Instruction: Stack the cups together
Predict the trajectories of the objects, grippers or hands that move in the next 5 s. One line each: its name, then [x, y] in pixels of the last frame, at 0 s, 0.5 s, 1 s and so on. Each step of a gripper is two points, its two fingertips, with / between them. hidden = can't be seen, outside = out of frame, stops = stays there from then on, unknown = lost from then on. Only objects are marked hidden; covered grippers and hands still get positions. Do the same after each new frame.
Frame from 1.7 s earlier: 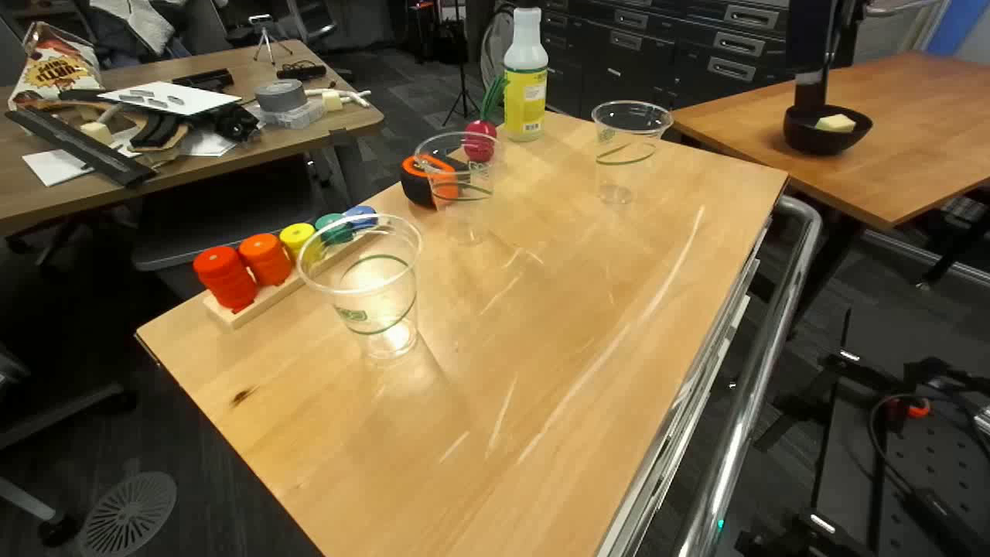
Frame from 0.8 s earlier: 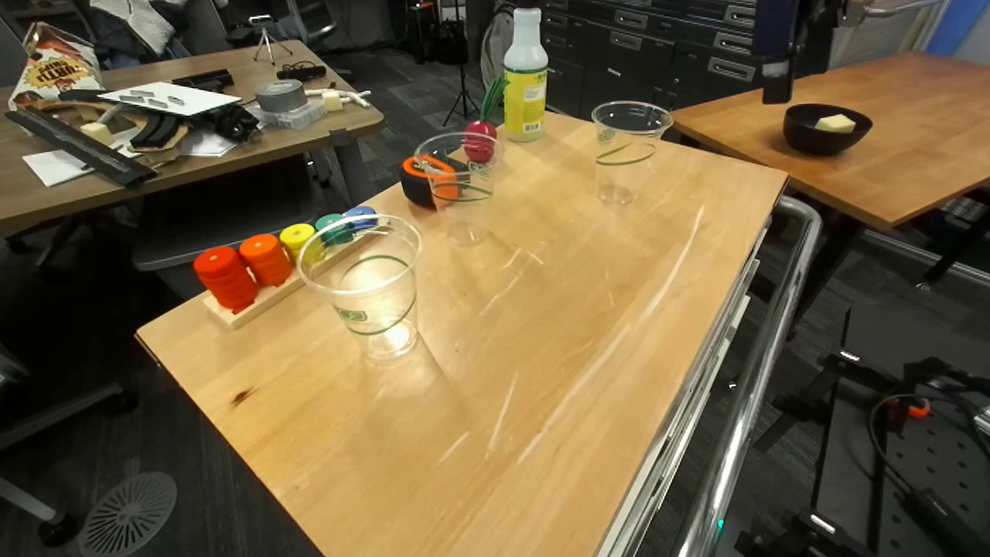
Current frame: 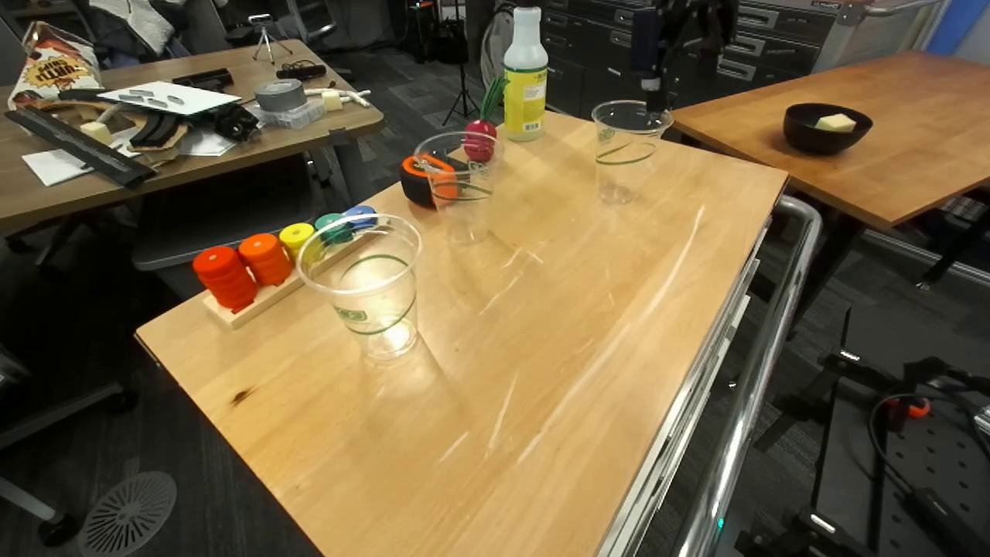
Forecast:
clear plastic cup with green print: [626, 150] [627, 146] [628, 142] [626, 140] [589, 126] [532, 79] [494, 67] [472, 96] [456, 130] [467, 179] [467, 179]
gripper: [703, 94]/[658, 115] [665, 112]/[630, 127] [653, 122]/[645, 125] [657, 114]/[654, 116] [620, 113]/[616, 114] [568, 40]/[564, 41] [515, 8]/[511, 7] [486, 43]/[482, 43] [489, 96]/[484, 96] [498, 95]/[467, 94] [541, 71]/[490, 88]

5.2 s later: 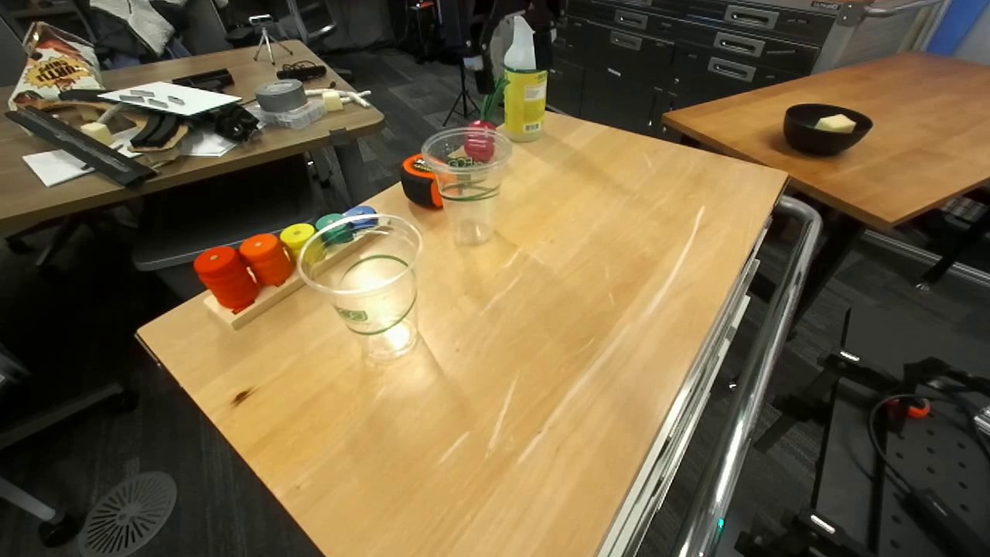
clear plastic cup with green print: [467, 179] [467, 179] [467, 179] [471, 180] [475, 184] [476, 164] [456, 147] [418, 136] [380, 125] [368, 149] [365, 184]
clear plastic cup with green print: [469, 186] [469, 186] [469, 186] [473, 186] [477, 190] [477, 170] [458, 154] [420, 145] [383, 136] [371, 159] [368, 194]
gripper: [544, 72]/[492, 95] [542, 93]/[487, 120] [544, 122]/[491, 149] [530, 162]/[502, 174] [508, 183]/[504, 185] [510, 179]/[506, 180] [515, 97]/[511, 98] [472, 56]/[467, 57] [438, 102]/[433, 104] [412, 144]/[407, 146] [401, 172]/[396, 174]

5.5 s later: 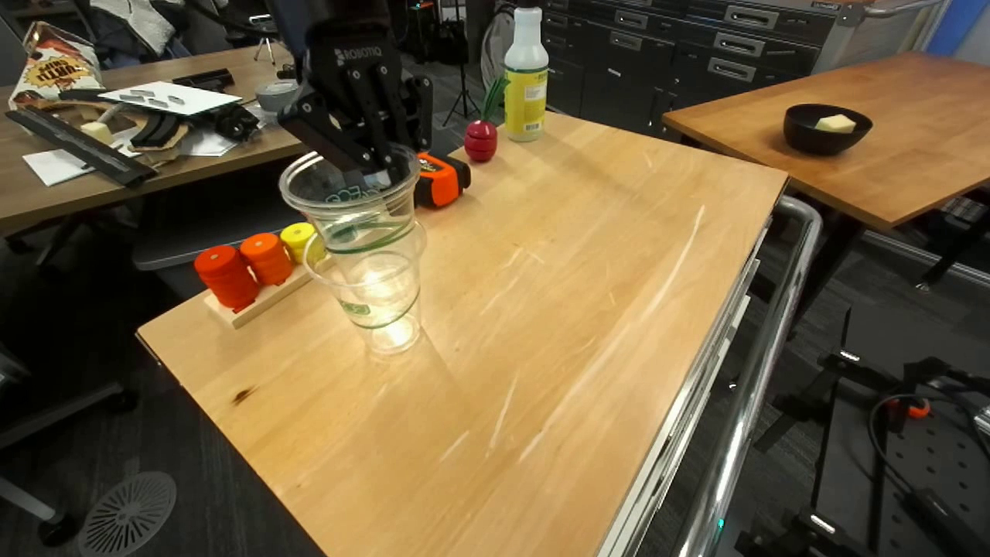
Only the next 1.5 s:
clear plastic cup with green print: [362, 223] [375, 230] [387, 238] [399, 244]
clear plastic cup with green print: [365, 232] [377, 238] [389, 245] [401, 251]
clear plastic cup with green print: [373, 280] [383, 272] [393, 264] [402, 257]
gripper: [412, 211]/[408, 213] [421, 205]/[388, 224] [430, 156]/[359, 190] [470, 79]/[414, 119]

